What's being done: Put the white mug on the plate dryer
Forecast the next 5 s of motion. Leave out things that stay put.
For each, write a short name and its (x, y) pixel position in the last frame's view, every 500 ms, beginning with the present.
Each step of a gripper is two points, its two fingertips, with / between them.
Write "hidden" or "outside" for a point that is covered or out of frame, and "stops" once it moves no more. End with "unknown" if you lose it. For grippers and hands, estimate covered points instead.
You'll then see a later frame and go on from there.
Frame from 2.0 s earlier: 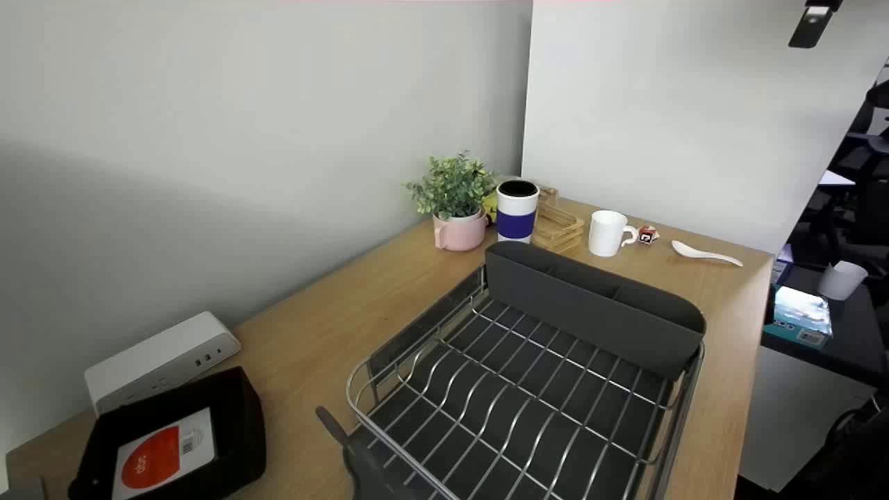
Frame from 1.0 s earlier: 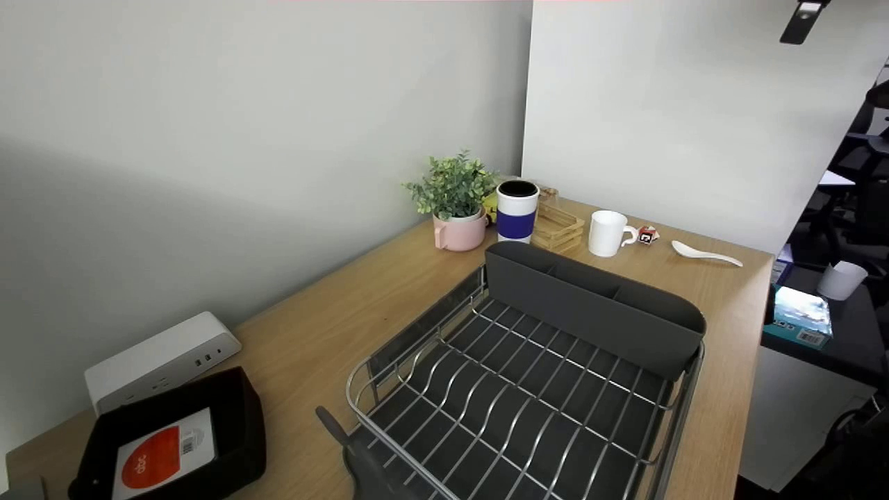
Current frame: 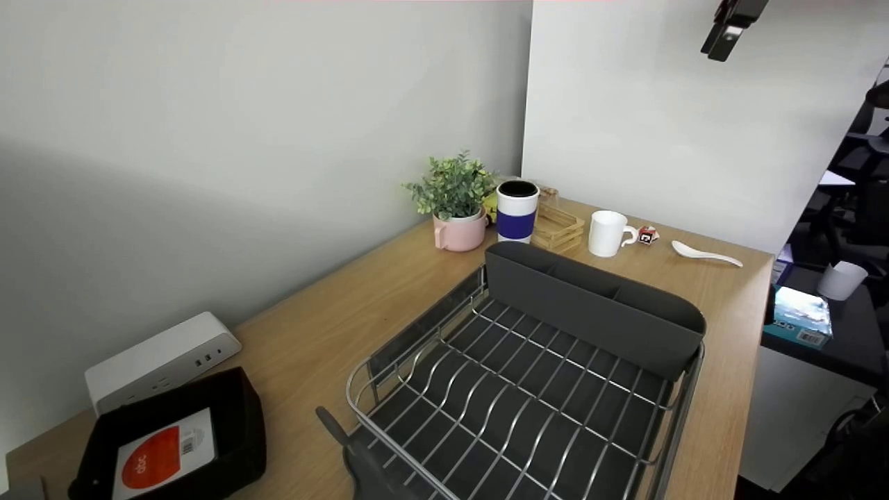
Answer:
gripper: (708, 52)/(717, 59) (695, 55)/(702, 63) (688, 60)/(697, 69) (666, 94)/(677, 103) (650, 98)/(664, 109) (646, 104)/(660, 114) (627, 139)/(639, 149) (623, 152)/(633, 161) (622, 153)/(631, 162) (612, 175)/(621, 184) (607, 193)/(613, 202)

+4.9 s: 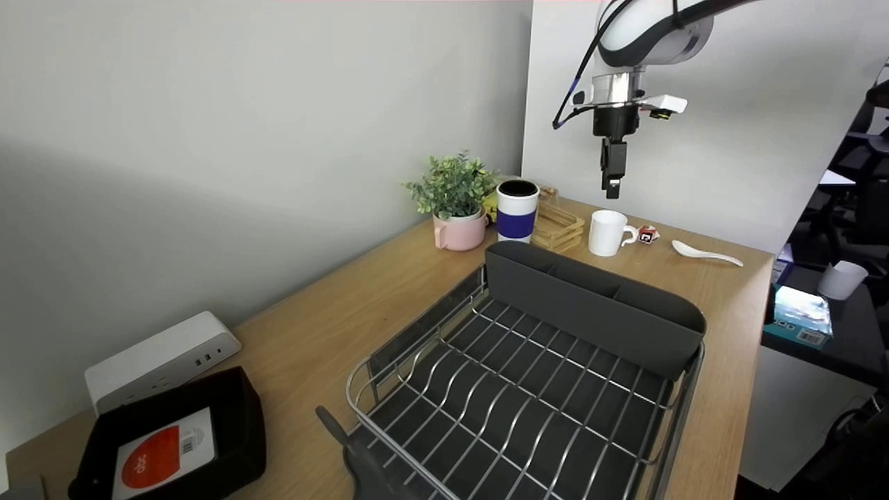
gripper: (608, 191)/(614, 200) (607, 200)/(613, 209) (608, 207)/(614, 216) (611, 221)/(616, 231) (611, 228)/(616, 237) (613, 238)/(616, 244) (613, 239)/(613, 240) (608, 233)/(608, 233) (599, 226)/(599, 227) (599, 226)/(600, 226) (609, 228)/(609, 229)

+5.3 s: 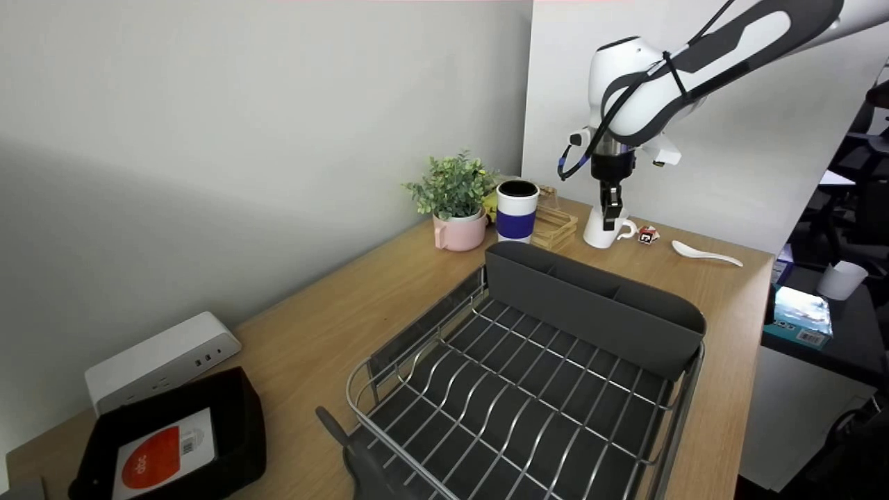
white mug: (606, 226) (599, 220) (594, 210) (601, 206) (614, 201) (621, 202) (612, 213) (605, 216) (601, 206) (584, 230) (566, 255)
gripper: (609, 229)/(609, 230) (601, 223)/(602, 223) (595, 212)/(595, 213) (608, 210)/(608, 211) (629, 204)/(630, 205) (636, 204)/(637, 205) (631, 214)/(632, 215) (614, 225)/(615, 226) (619, 214)/(620, 215) (616, 224)/(617, 226) (588, 254)/(590, 256)

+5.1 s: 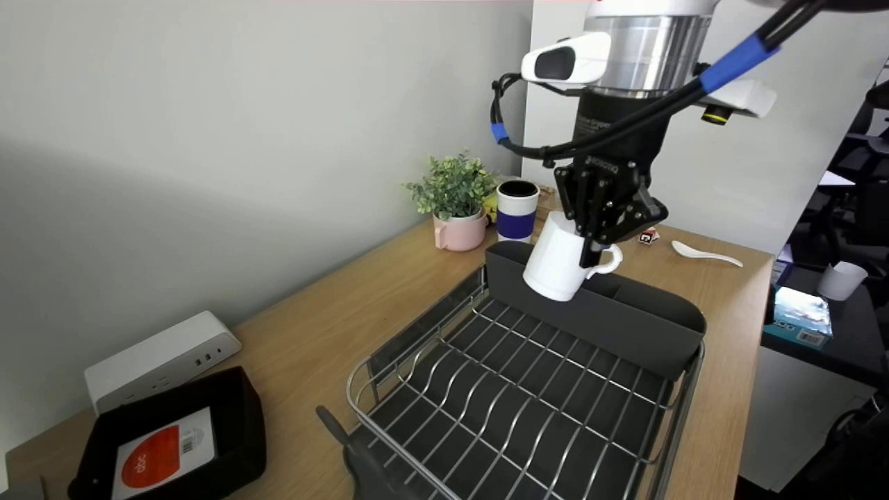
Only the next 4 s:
white mug: (564, 258) (541, 301) (520, 336) (517, 322) stops
gripper: (585, 260)/(586, 261) (555, 312)/(556, 313) (532, 340)/(533, 341) (522, 311)/(523, 312) (525, 319)/(525, 320) (525, 324)/(527, 325) (512, 315)/(533, 337) (502, 290)/(542, 330) (530, 280)/(586, 329)

